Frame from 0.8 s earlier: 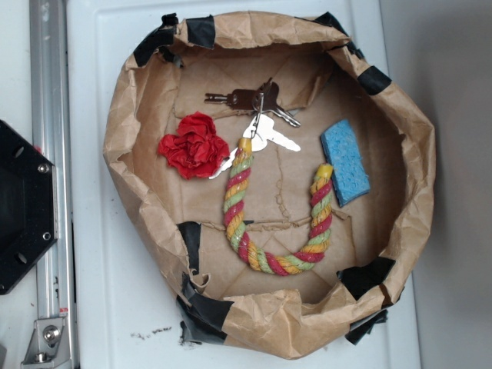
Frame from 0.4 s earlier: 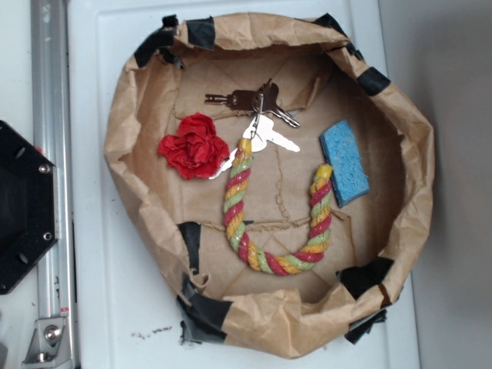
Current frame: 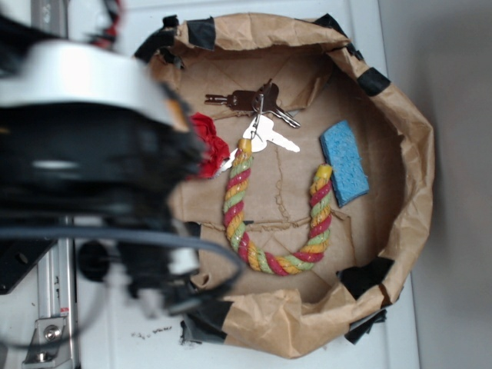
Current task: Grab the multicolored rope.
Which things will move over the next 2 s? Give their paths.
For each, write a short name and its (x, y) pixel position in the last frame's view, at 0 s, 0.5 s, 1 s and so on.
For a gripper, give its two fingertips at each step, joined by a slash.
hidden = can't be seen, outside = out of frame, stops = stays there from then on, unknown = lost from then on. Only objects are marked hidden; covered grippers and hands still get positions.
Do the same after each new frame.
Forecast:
multicolored rope: (275, 218) (275, 218) (275, 218) (275, 218) (275, 208)
blue sponge: (344, 162) hidden (344, 162) (344, 162) (348, 151)
black robot gripper: (158, 131)/(158, 192) (257, 137)/(257, 192) (263, 200)/(258, 251) (273, 220)/(271, 265) (275, 234)/(274, 254)

